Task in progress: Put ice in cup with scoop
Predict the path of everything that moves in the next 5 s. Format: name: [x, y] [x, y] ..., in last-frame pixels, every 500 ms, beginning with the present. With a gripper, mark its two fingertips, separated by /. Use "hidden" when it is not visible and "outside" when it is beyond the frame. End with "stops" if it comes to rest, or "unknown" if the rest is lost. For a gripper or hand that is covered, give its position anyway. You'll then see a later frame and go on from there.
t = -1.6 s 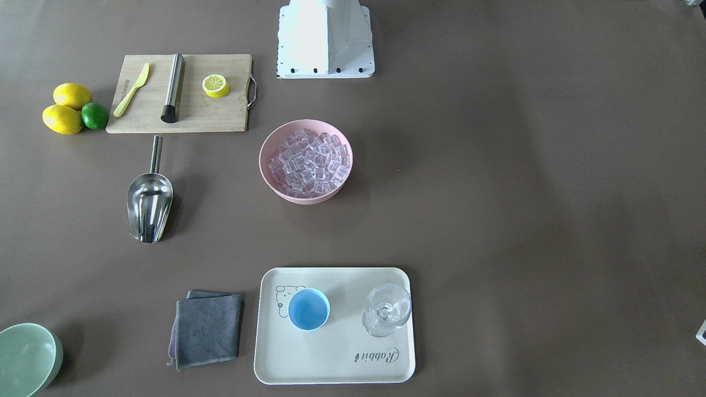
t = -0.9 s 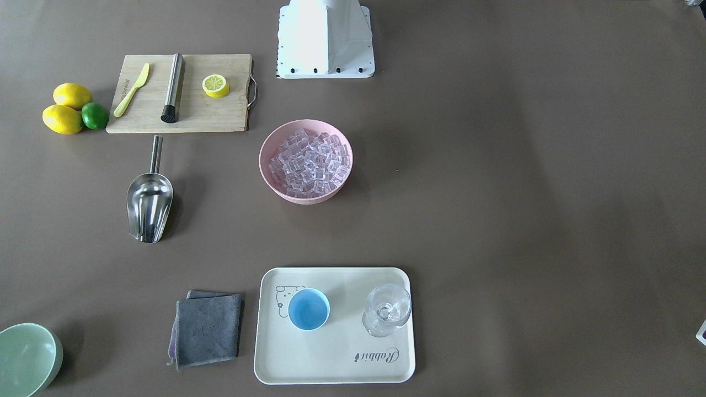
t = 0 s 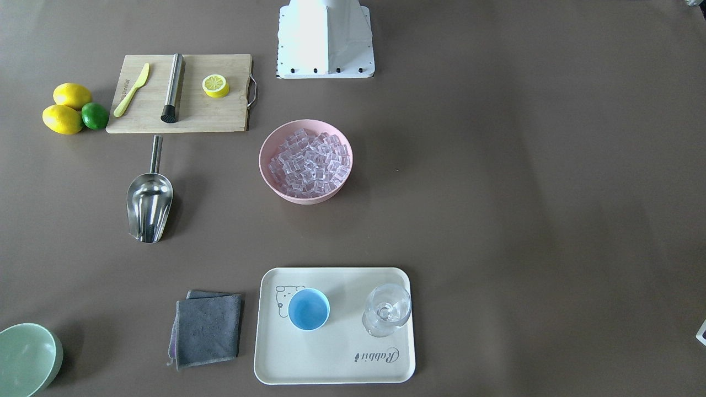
robot's left gripper: outside/[681, 128] [617, 168]/[586, 142] [528, 170]/[508, 136] [454, 159]/[442, 124] [414, 147]/[405, 113] [393, 150]/[387, 118] [375, 161]/[371, 130] [364, 167]/[361, 136] [365, 172]/[361, 140] [369, 174]/[364, 140] [372, 174]/[366, 141]
robot's right gripper: outside outside outside [42, 139]/outside [129, 137]/[85, 137] [167, 151]/[127, 151] [177, 153]/[139, 151] [176, 152]/[140, 150] [172, 152]/[148, 151] stops

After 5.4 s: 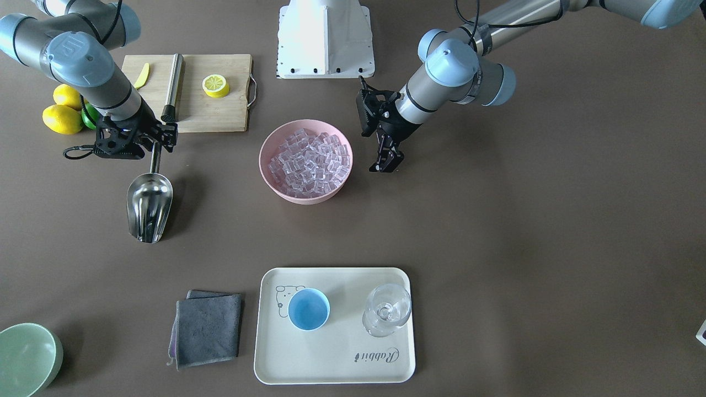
metal scoop: [150, 196] [142, 198] [133, 200] [124, 198] [113, 195] [116, 185] [152, 161] [188, 137] [219, 121] [241, 117] [253, 116]
robot's right gripper: [171, 149]/[152, 149] [169, 149]/[154, 149] [161, 150]/[152, 149] [120, 150]/[110, 152] [104, 139]/[93, 140] [122, 131]/[111, 133] [154, 96]/[142, 99] [175, 61]/[163, 64] [189, 57]/[179, 61] [197, 63]/[190, 69] [199, 63]/[193, 70]

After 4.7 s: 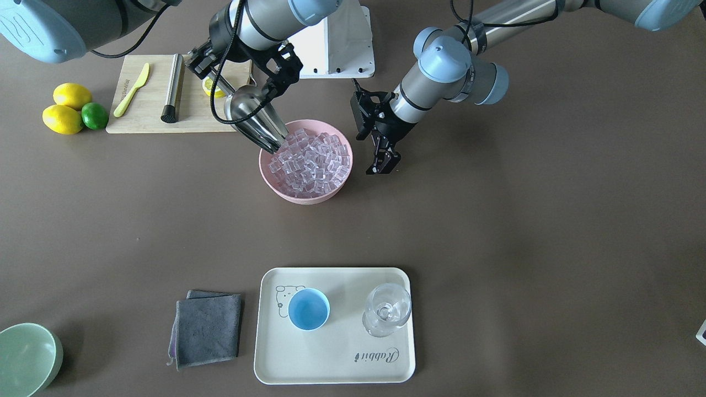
metal scoop: [252, 115] [255, 117] [258, 119] [260, 124] [263, 131] [267, 140] [271, 149] [274, 155] stops
clear ice cube: [341, 172] [341, 172] [341, 172] [341, 172] [341, 172] [346, 176] [355, 184] [360, 187] [359, 184] stops
clear ice cube: [310, 172] [310, 172] [310, 172] [310, 172] [311, 172] [312, 171] [313, 170] [314, 168] [313, 165] [312, 162] [313, 158]
robot's right gripper: [197, 60]/[191, 67] [203, 65]/[197, 73] [211, 68]/[205, 76] [210, 76]/[205, 84] [219, 90]/[215, 97] [222, 103]/[218, 111] [222, 119]/[218, 126] [214, 125]/[211, 133] [209, 129]/[206, 136] [216, 135]/[213, 143] [220, 141]/[218, 149]

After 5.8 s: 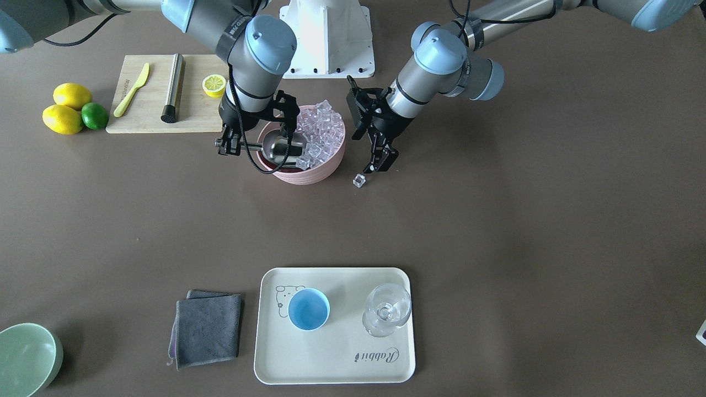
metal scoop: [280, 148] [283, 142] [285, 147] [287, 156] [289, 166] [290, 169] [291, 170] [288, 166] [283, 161] [278, 158] [268, 163]
pink bowl of ice: [301, 144] [304, 139] [305, 143] [306, 150] [307, 157] [306, 160] stops
clear ice cube: [314, 151] [316, 142] [319, 147] [322, 158] [325, 170] [328, 175] [331, 178] [328, 173] [322, 167] [316, 162] [304, 169]
robot's right gripper: [224, 145]/[224, 152] [227, 142]/[228, 150] [224, 146]/[225, 154] [226, 156]/[226, 164] [227, 166]/[227, 174] [226, 174]/[225, 182] [223, 174]/[222, 182] [225, 167]/[224, 175] [224, 164]/[223, 172] [220, 160]/[219, 169] [209, 161]/[206, 170]

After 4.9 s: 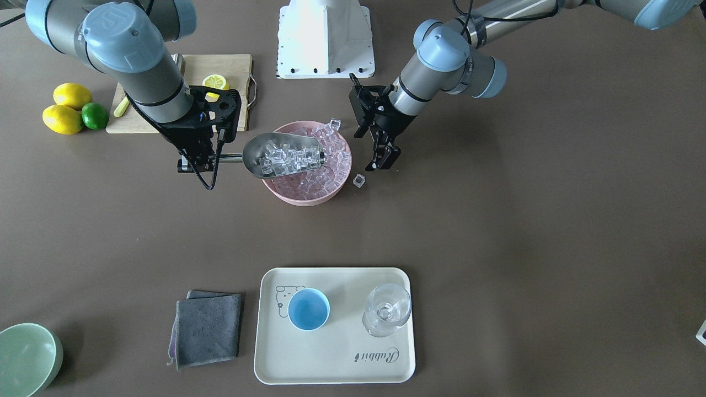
metal scoop: [275, 156] [251, 180] [227, 205] [208, 230] [222, 253] [235, 276] [249, 292] [261, 285] [278, 270] [276, 258] [275, 247]
clear ice cube: [312, 159] [284, 195] [256, 231] [232, 266] [242, 289] [252, 312] [261, 328] [270, 321] [282, 314] [259, 347] [237, 378]
robot's left gripper: [366, 173]/[356, 141] [366, 173]/[356, 141] [366, 172]/[356, 141] [366, 172]/[356, 141] [366, 172]/[356, 141] [366, 172]/[356, 141] [366, 172]/[356, 141] [366, 172]/[356, 141] [366, 172]/[356, 141] [366, 172]/[356, 141] [387, 174]/[376, 142]
robot's right gripper: [214, 160]/[212, 169] [196, 166]/[191, 174] [182, 176]/[174, 183] [178, 175]/[167, 180] [198, 195]/[187, 200] [213, 205]/[202, 210] [222, 214]/[210, 218] [230, 204]/[218, 208] [255, 189]/[243, 193] [253, 176]/[242, 179] [250, 169]/[239, 172]

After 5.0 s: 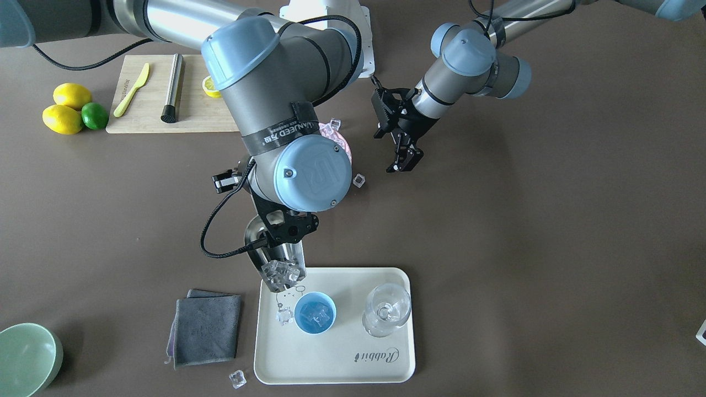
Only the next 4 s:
metal scoop: [275, 247] [281, 241] [263, 229] [232, 215] [201, 202] [156, 197] [141, 193] [154, 189] [161, 186]
robot's left gripper: [385, 174]/[375, 142] [462, 178]/[445, 144] [555, 174]/[530, 140] [637, 160]/[606, 128] outside/[684, 115] outside outside stops
robot's right gripper: [250, 169]/[239, 173] [255, 166]/[245, 170] [261, 164]/[250, 167] [248, 161]/[238, 165] [191, 134]/[180, 136] [151, 135]/[141, 136] [156, 143]/[147, 142] [172, 141]/[163, 141] [177, 137]/[168, 136]

